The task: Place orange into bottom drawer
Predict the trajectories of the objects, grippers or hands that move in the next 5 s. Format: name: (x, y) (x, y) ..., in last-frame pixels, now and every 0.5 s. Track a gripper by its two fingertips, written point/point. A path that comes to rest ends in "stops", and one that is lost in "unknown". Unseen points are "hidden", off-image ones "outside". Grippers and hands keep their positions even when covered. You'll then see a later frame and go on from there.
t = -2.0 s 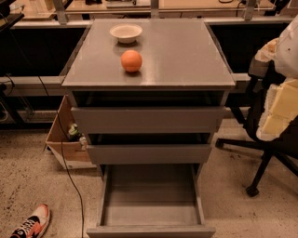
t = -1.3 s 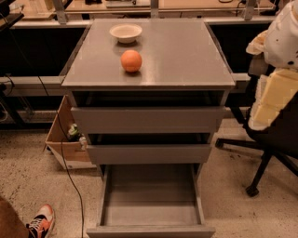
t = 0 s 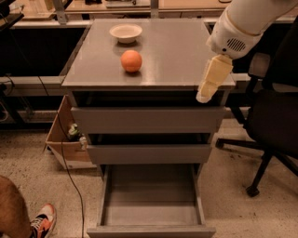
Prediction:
robot gripper: (203, 99)/(208, 43) (185, 95)/(199, 45) (177, 91)/(193, 44) (160, 75)/(175, 34) (140, 59)/(156, 29) (132, 62)/(147, 34) (128, 66)/(142, 40) (125, 70)/(138, 44) (122, 70)/(134, 46) (118, 69)/(128, 50) (120, 67)/(127, 52)

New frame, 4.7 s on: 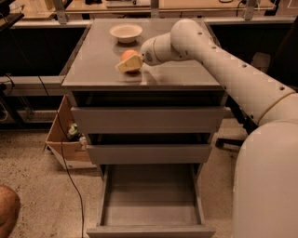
orange: (131, 61) (132, 60) (133, 59) (133, 62) (136, 69) (145, 84) (159, 109) (158, 128) (161, 159) (162, 167) (160, 169)
robot gripper: (117, 68)/(126, 52) (121, 66)/(128, 52) (124, 65)/(130, 51) (124, 70)/(130, 53) (128, 79)/(134, 59) (137, 94)/(143, 73) (151, 120)/(156, 98) (151, 138)/(155, 118) (156, 169)/(159, 149) (156, 177)/(159, 158) (155, 179)/(158, 160)

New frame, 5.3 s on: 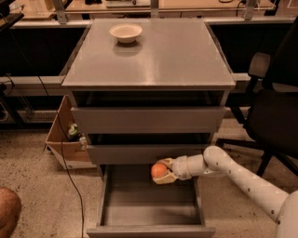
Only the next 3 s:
orange: (159, 171) (159, 184) (157, 192) (154, 197) (151, 202) stops
robot gripper: (154, 180)/(157, 162) (155, 194)/(157, 176) (153, 201)/(156, 184) (151, 206)/(153, 189) (148, 212)/(150, 194) (148, 212)/(150, 194) (148, 214)/(149, 195)

